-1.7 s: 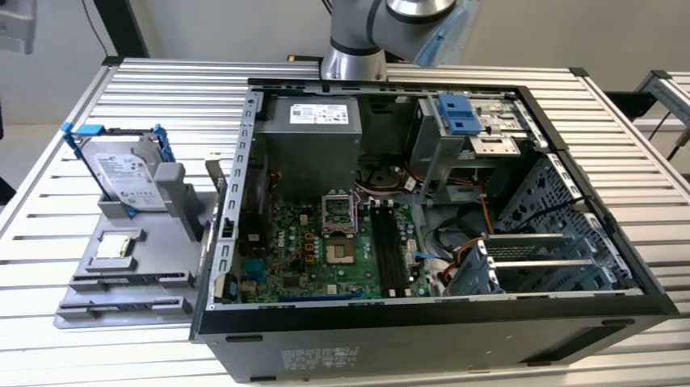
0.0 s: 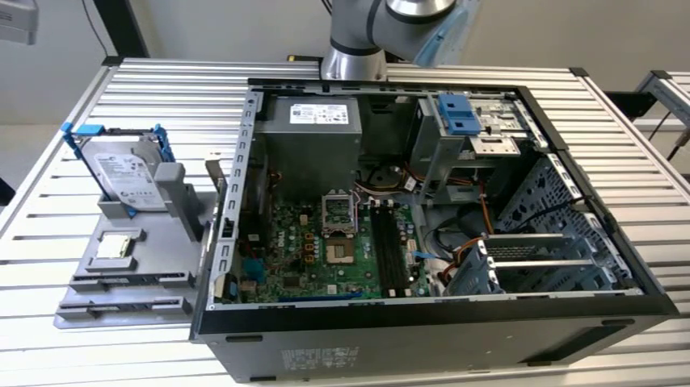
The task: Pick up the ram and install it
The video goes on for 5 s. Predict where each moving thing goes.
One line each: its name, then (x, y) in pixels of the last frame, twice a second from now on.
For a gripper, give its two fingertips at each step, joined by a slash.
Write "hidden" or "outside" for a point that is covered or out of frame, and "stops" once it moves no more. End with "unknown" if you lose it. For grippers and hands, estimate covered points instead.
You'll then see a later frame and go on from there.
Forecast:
gripper: outside outside outside outside outside outside outside (4, 222)/(4, 222) (5, 223)/(5, 223) (9, 225)/(9, 225) (14, 229)/(14, 229)

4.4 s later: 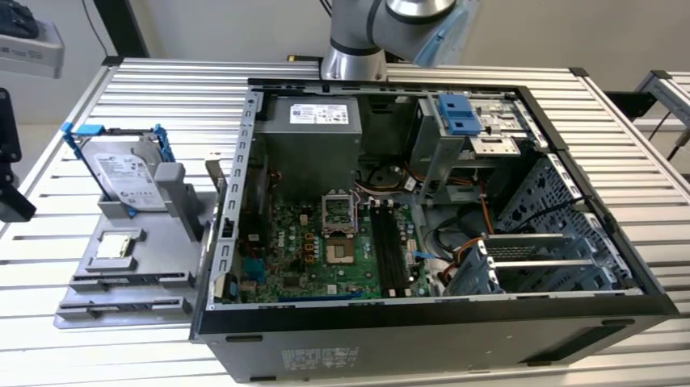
gripper: (8, 225)/(8, 225) (13, 229)/(13, 229) (16, 231)/(16, 231) (19, 234)/(19, 234) (22, 236)/(22, 236) (24, 238)/(24, 238) (26, 239)/(26, 239) (31, 243)/(31, 243) (38, 247)/(38, 247) (39, 248)/(39, 248) (50, 203)/(7, 287)

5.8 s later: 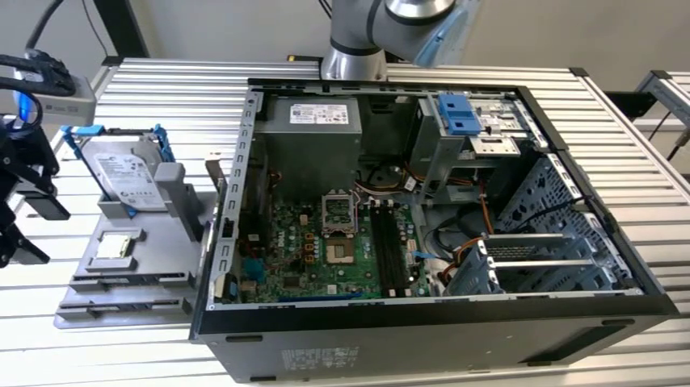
gripper: (50, 203)/(7, 287) (52, 205)/(11, 289) (57, 211)/(18, 294) (58, 211)/(19, 294) (64, 214)/(27, 296) (68, 218)/(34, 299) (70, 219)/(35, 300) (75, 220)/(41, 301) (83, 224)/(51, 304) (88, 229)/(58, 307) (92, 233)/(63, 311)

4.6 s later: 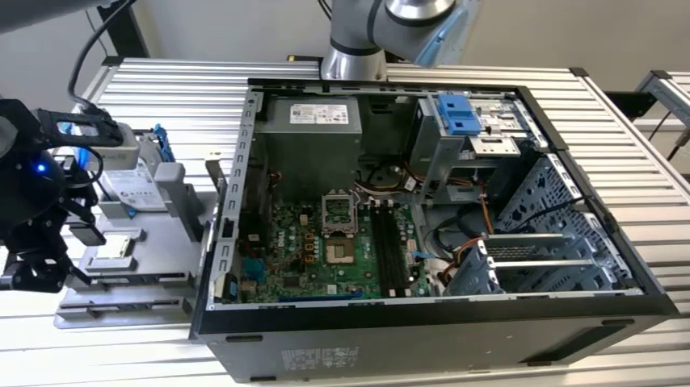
gripper: (89, 230)/(59, 308) (92, 234)/(64, 311) (94, 236)/(66, 313) (95, 237)/(67, 314) (98, 242)/(72, 319) (102, 248)/(76, 324) (105, 252)/(80, 328) (108, 257)/(84, 332) (108, 262)/(84, 339) (108, 268)/(84, 345) (109, 273)/(85, 350)

